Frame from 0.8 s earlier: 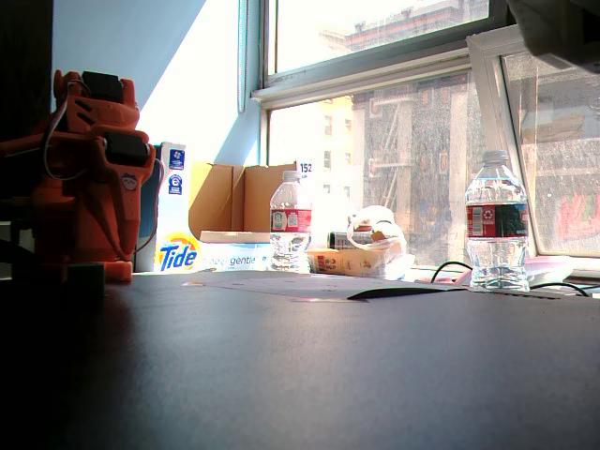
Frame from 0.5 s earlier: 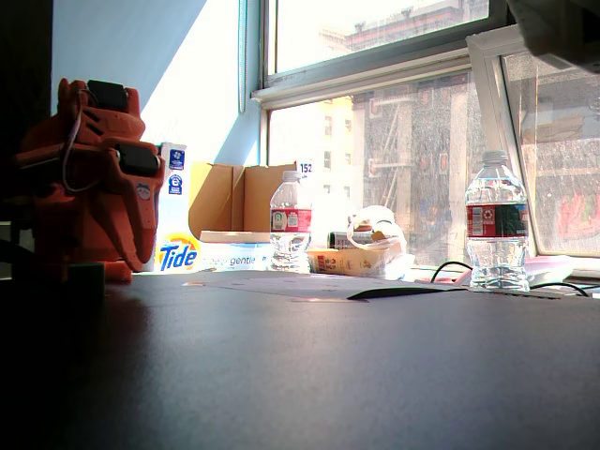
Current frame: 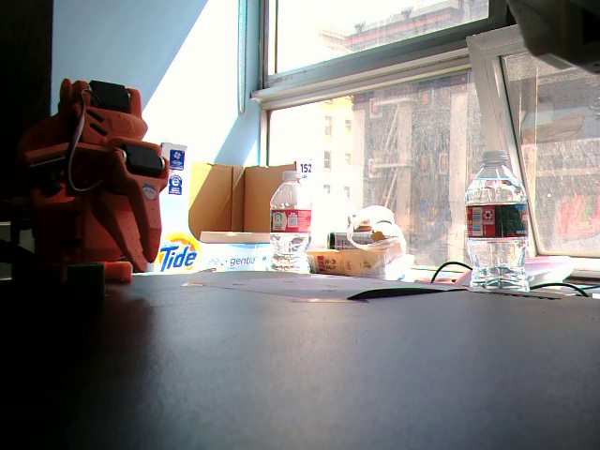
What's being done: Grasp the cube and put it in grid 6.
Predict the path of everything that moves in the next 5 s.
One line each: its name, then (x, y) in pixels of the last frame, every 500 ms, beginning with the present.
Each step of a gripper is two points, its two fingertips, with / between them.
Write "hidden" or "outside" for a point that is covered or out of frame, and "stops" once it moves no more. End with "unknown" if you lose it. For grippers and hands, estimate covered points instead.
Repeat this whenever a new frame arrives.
small dark green cube: (86, 281) (86, 281) (86, 281) (86, 281) (86, 281) (87, 281) (140, 190) (201, 208) (262, 260) (267, 265) (273, 271)
orange robot gripper: (143, 271)/(152, 262) (142, 191)/(161, 153) (105, 246)/(114, 213) (93, 270)/(98, 255) (88, 286)/(90, 292) (86, 290)/(87, 297) (131, 203)/(145, 203) (190, 221)/(214, 220) (250, 272)/(281, 270) (230, 227)/(265, 183) (210, 182)/(249, 97)

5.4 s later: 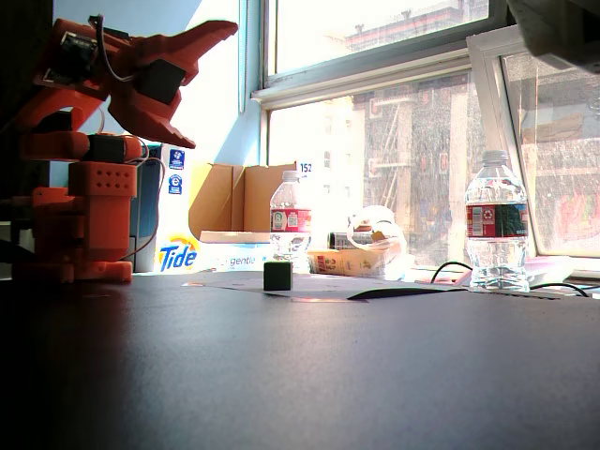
orange robot gripper: (194, 146)/(236, 27) (146, 279)/(178, 252) (146, 280)/(162, 264) (146, 280)/(149, 274) stops

